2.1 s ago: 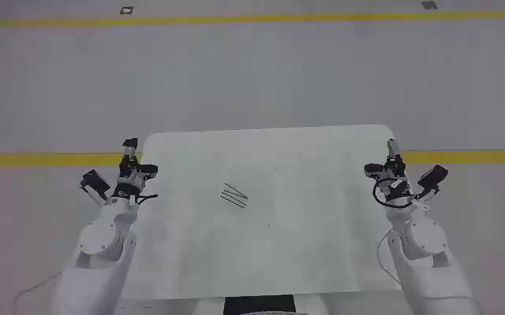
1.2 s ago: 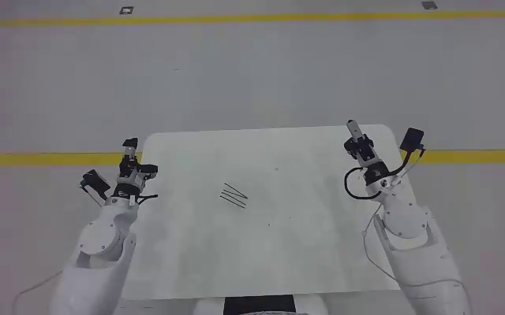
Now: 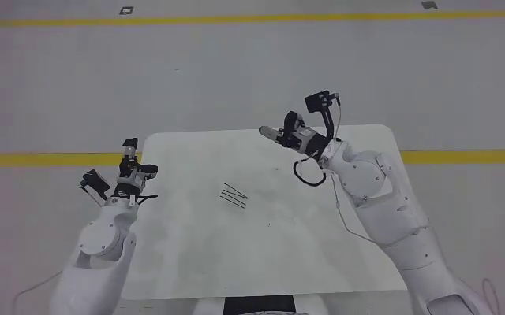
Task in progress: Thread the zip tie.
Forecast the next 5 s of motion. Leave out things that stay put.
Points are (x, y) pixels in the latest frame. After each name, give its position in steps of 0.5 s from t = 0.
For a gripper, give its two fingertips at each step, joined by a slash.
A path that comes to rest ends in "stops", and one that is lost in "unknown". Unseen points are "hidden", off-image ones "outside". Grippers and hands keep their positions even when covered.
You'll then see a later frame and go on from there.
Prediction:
robot's right gripper: (258, 131)/(286, 119) (236, 162)/(262, 139) (222, 180)/(244, 146) (216, 192)/(236, 159) (211, 199)/(233, 169) (210, 200)/(233, 172) (210, 200)/(233, 172) (212, 201)/(234, 173) (216, 211)/(240, 185) (217, 214)/(241, 186) (224, 208)/(231, 198)

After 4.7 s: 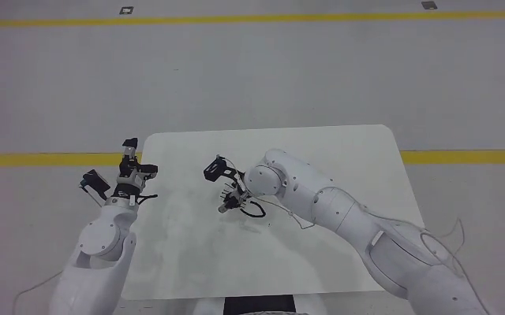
robot's right gripper: (218, 214)/(239, 188) (226, 205)/(230, 200) (225, 206)/(229, 201) (225, 204)/(229, 199) (226, 204)/(229, 199) (225, 207)/(232, 196) (227, 207)/(231, 200) (228, 205)/(232, 199) (229, 205)/(234, 198) (228, 204)/(233, 196) (232, 202)/(237, 195)

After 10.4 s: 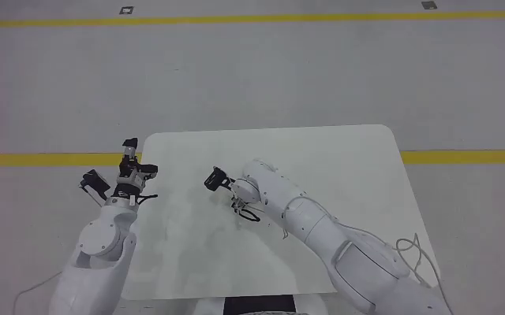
black zip tie: hidden hidden hidden hidden (239, 201) (239, 200) (239, 202) (233, 200) (224, 194) (215, 187) (211, 172)
robot's left gripper: (151, 166)/(132, 139) (151, 166)/(132, 139) (151, 166)/(132, 139) (151, 167)/(132, 139) (151, 166)/(132, 139) (151, 167)/(132, 139) (151, 167)/(132, 139) (151, 167)/(132, 139) (151, 167)/(132, 139) (151, 167)/(132, 139) (161, 172)/(152, 152)
robot's right gripper: (237, 204)/(239, 201) (235, 204)/(237, 201) (235, 208)/(237, 204) (233, 209)/(238, 203) (237, 206)/(237, 206) (236, 204)/(236, 203) (237, 204)/(237, 204) (234, 206)/(235, 206) (218, 191)/(218, 191) (214, 190)/(214, 189) (211, 172)/(211, 171)

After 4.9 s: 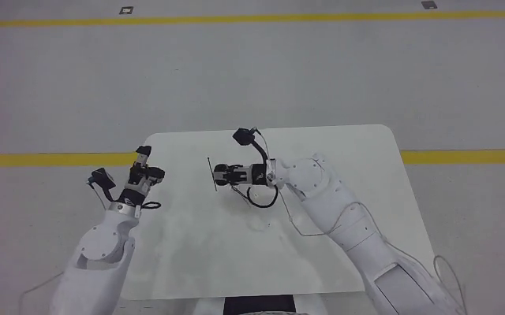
black zip tie: (212, 174) (208, 163) (205, 156) (208, 157) (210, 159) (208, 161) (206, 162) (205, 166) (204, 170) (203, 174) (198, 183)
robot's left gripper: (158, 170)/(147, 147) (174, 177)/(164, 160) (202, 189)/(182, 167) (205, 187)/(183, 164) (205, 184)/(184, 162) (201, 172)/(197, 168) (203, 174)/(198, 168) (202, 173)/(201, 171) (201, 172)/(201, 172) (198, 179)/(198, 178) (195, 181)/(195, 181)
robot's right gripper: (211, 176)/(212, 176) (207, 165)/(207, 165) (204, 157)/(205, 157) (205, 159)/(205, 159) (208, 160)/(208, 160) (207, 163)/(207, 163) (205, 163)/(205, 164) (204, 164)/(204, 165) (206, 163)/(206, 164) (211, 158)/(223, 177) (214, 159)/(222, 183)

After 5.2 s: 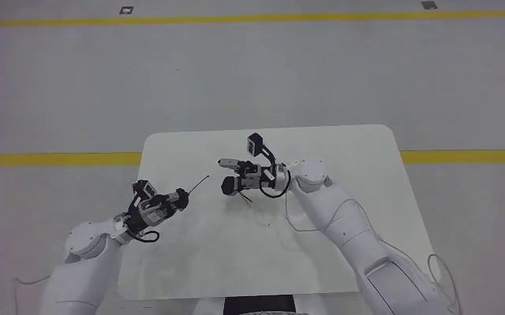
black zip tie: (196, 186) (194, 194) (197, 199) (198, 202) (199, 200) (200, 199) (194, 195) (191, 197) stops
robot's left gripper: (188, 194)/(188, 193) (184, 199)/(184, 199) (188, 208)/(188, 208) (188, 208)/(188, 208) (188, 208)/(188, 208) (188, 208)/(188, 208) (197, 208)/(180, 187) (199, 210)/(178, 184) (199, 205)/(189, 190) (197, 200)/(193, 194) (198, 201)/(193, 193)
robot's right gripper: (220, 160)/(222, 188) (217, 160)/(220, 193) (218, 167)/(215, 202) (209, 182)/(209, 196) (209, 188)/(209, 195) (210, 192)/(210, 193) (208, 182)/(208, 183) (203, 188)/(203, 189) (203, 191)/(204, 192) stops

